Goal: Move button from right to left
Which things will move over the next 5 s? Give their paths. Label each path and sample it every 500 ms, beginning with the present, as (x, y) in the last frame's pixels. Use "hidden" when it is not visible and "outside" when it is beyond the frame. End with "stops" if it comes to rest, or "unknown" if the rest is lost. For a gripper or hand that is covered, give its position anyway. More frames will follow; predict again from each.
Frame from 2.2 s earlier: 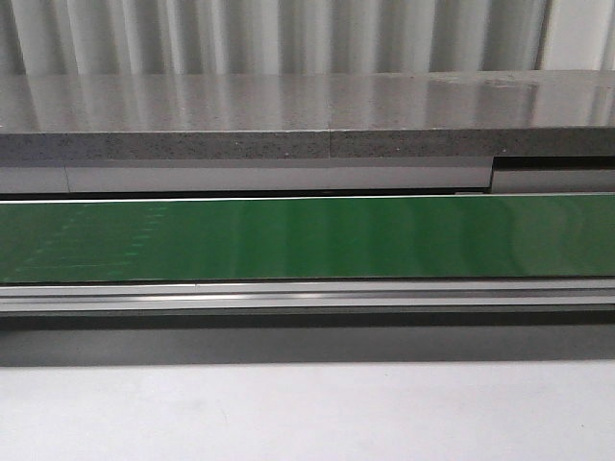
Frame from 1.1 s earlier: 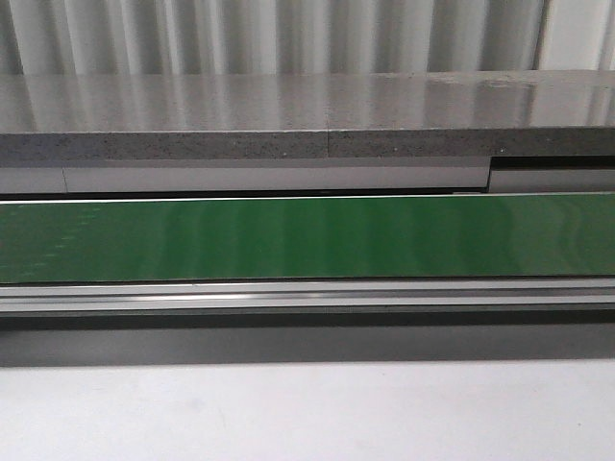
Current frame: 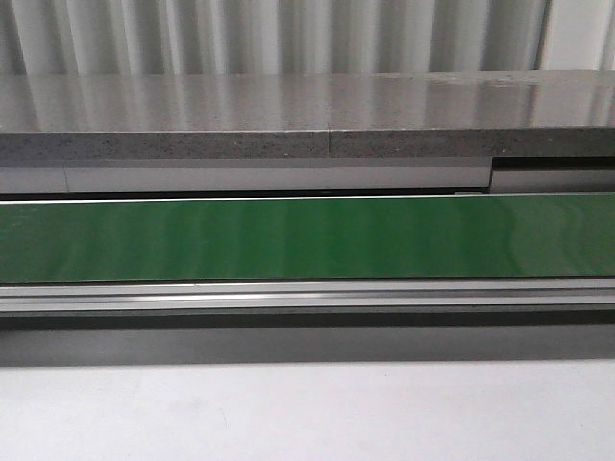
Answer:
yellow-capped push button: hidden hidden (613, 197) (607, 199) (593, 207) (573, 214) (542, 215) (505, 216) (470, 216) (435, 217) (403, 217)

